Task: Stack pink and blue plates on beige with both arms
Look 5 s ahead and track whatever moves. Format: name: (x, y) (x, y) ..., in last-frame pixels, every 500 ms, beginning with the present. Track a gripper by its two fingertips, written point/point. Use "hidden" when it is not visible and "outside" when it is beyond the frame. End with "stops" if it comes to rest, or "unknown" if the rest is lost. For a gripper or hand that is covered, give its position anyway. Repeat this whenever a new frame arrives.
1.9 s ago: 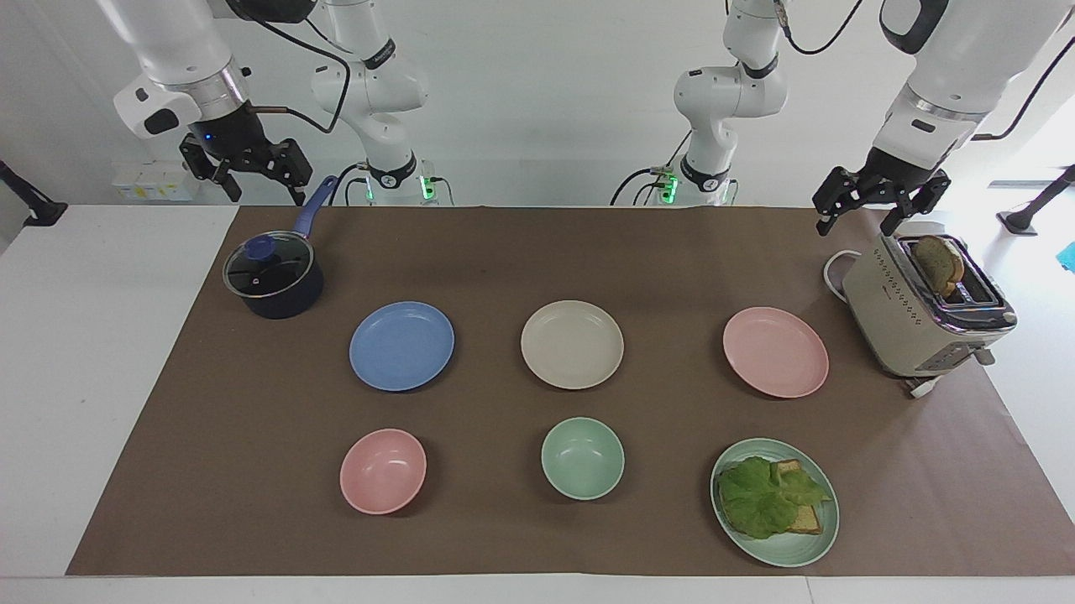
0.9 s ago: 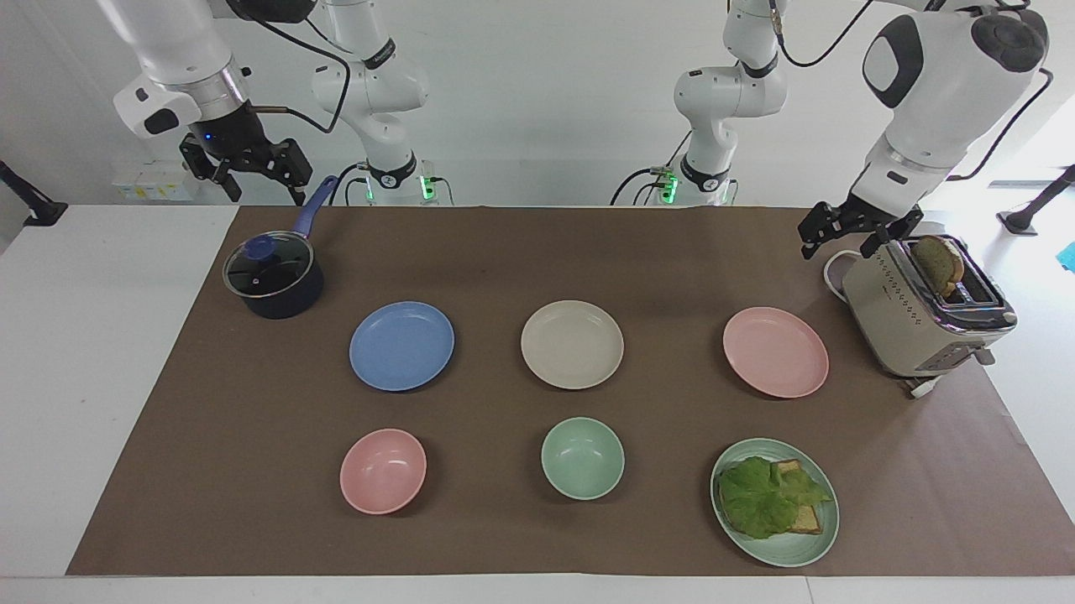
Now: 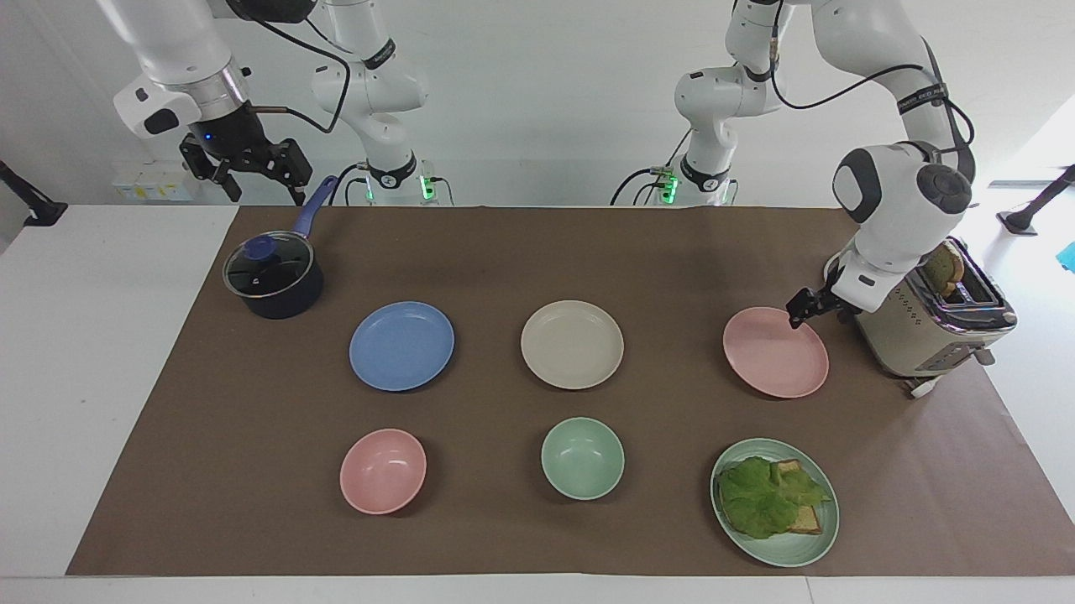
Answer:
pink plate: (776, 352) (776, 352) (771, 352) (769, 352) (756, 336) (732, 328) (620, 319) (577, 328) (570, 337) stops
robot's left gripper: (794, 333)/(838, 327) (801, 345)/(840, 336) (809, 345)/(821, 341) (816, 325)/(817, 325) (782, 311)/(784, 310) (683, 305)/(685, 305) (641, 307)/(643, 307) (616, 320)/(618, 320) (610, 325)/(631, 323) (667, 324)/(708, 317) (815, 284)/(864, 281)
robot's right gripper: (239, 196)/(298, 200) (239, 196)/(298, 200) (239, 196)/(298, 200) (239, 196)/(298, 200) (239, 196)/(298, 200) (239, 196)/(298, 200) (235, 200)/(295, 204) (244, 215)/(302, 218) (267, 258)/(322, 259) (292, 304)/(343, 303) (314, 327)/(360, 322)

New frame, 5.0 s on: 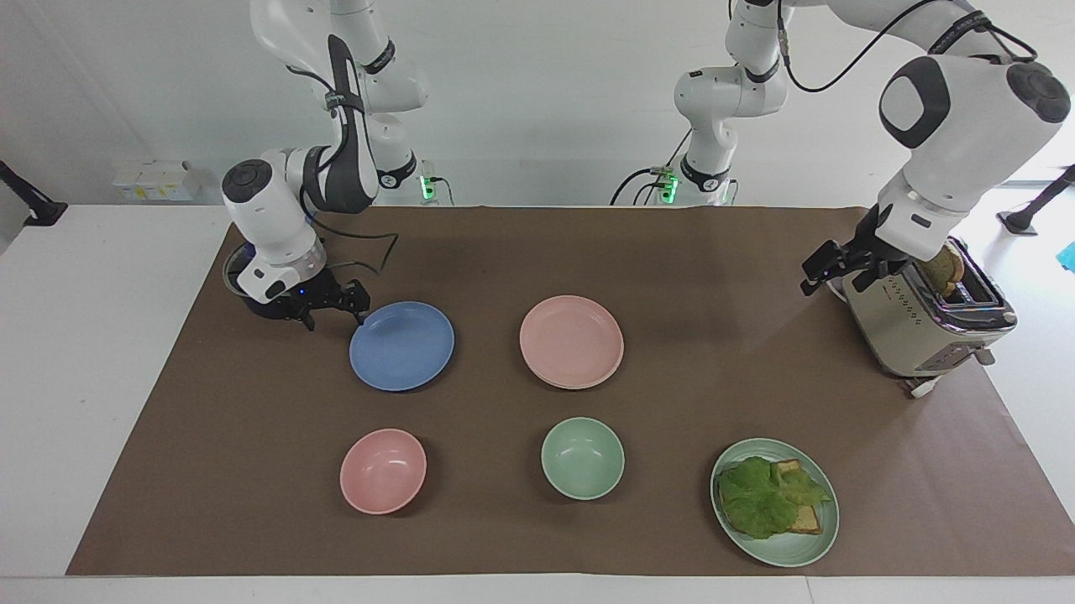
blue plate: (401, 346) (401, 346) (398, 342) (404, 338) (404, 318) (442, 302) (512, 299) (552, 306) (565, 312) (572, 326) (569, 329)
robot's left gripper: (810, 287)/(858, 283) (834, 252)/(890, 253) (843, 244)/(900, 244) stops
robot's right gripper: (314, 326)/(360, 321) (321, 344)/(365, 339) (341, 346)/(363, 343) (353, 341)/(356, 341) (344, 326)/(347, 325) (379, 289)/(382, 289) (470, 299)/(473, 299) (511, 307)/(514, 306) (522, 317)/(525, 317) (524, 323)/(526, 322) (520, 326)/(522, 326)

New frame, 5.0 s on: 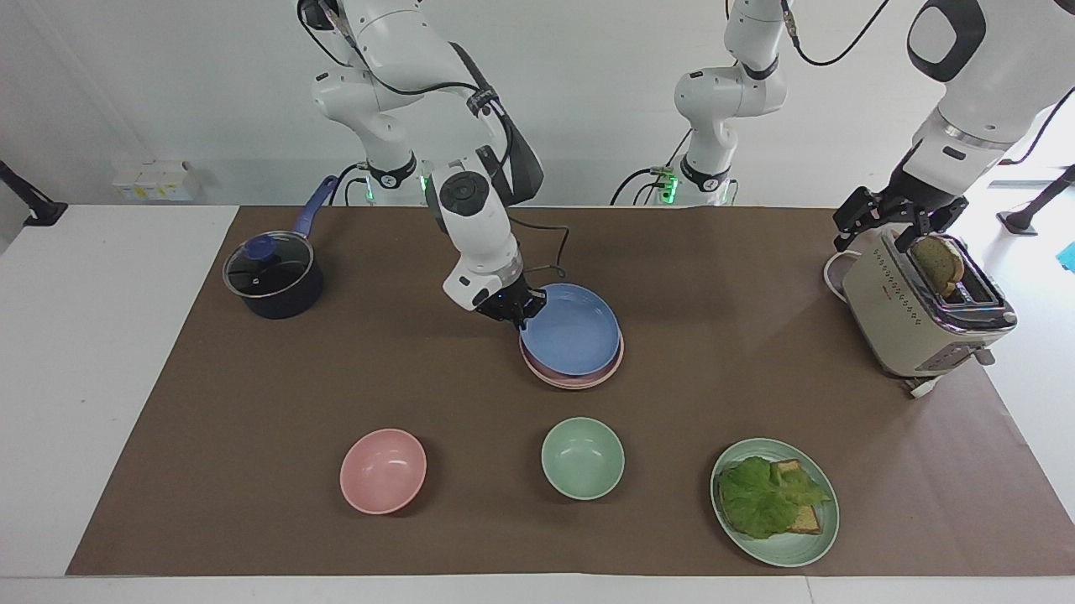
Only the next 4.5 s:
robot's right gripper: (520, 326)/(522, 326) (510, 329)/(532, 326) (457, 335)/(505, 332) (381, 298)/(432, 300) (301, 260)/(354, 265) (258, 211)/(318, 215) (240, 183)/(301, 189) (245, 193)/(305, 196) stops

